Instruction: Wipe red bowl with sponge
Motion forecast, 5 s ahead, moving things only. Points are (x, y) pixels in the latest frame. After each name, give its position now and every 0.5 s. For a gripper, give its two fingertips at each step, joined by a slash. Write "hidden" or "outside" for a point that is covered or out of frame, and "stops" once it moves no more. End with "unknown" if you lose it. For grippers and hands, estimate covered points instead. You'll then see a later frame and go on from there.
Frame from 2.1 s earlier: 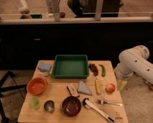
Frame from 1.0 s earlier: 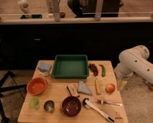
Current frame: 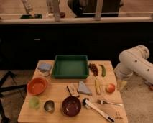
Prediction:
robot's right gripper: (119, 90)/(114, 73) (118, 90)/(114, 72) (108, 85)/(107, 68) (99, 81)/(98, 64) (98, 81)/(98, 64) (97, 80)/(97, 64) (82, 81)/(82, 65) (70, 82)/(71, 66) (66, 82)/(68, 67) (66, 82)/(68, 67) (60, 80)/(64, 64)

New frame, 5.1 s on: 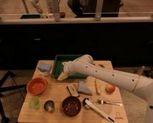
robot's right gripper: (59, 79)/(62, 63) (53, 76)/(56, 61) (49, 75)/(52, 61) (47, 74)/(52, 61) (48, 74)/(52, 61) (46, 73)/(52, 60) (45, 72)/(51, 59) (45, 72)/(50, 59) (44, 72)/(49, 60) (44, 70)/(47, 63) (46, 67)/(46, 66)

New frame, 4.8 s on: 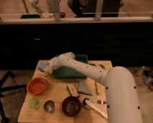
blue sponge: (44, 67) (42, 65) (39, 66) (34, 72) (33, 79) (36, 83) (38, 85) (37, 84) (36, 83) (36, 84) (37, 85)
robot's right gripper: (45, 68)/(46, 65) (45, 66)/(45, 65) (42, 65)/(43, 64) (36, 72)/(36, 71) (34, 78)/(34, 77) (38, 82)/(38, 81) (40, 83)/(40, 83) (41, 82)/(40, 81) (38, 81)/(37, 80) (37, 83)/(37, 83) (39, 84)/(39, 83)

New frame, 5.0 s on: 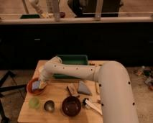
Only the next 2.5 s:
blue sponge: (37, 85) (36, 83) (34, 81) (32, 85) (35, 87) (37, 85)
red bowl: (37, 86) (37, 86) (37, 86) (36, 85) (35, 83) (34, 83)
robot's right gripper: (39, 84)/(39, 83) (41, 81)/(40, 80) (37, 80)/(37, 79) (34, 83)/(34, 82) (37, 86)/(37, 85) (39, 83)/(39, 82)

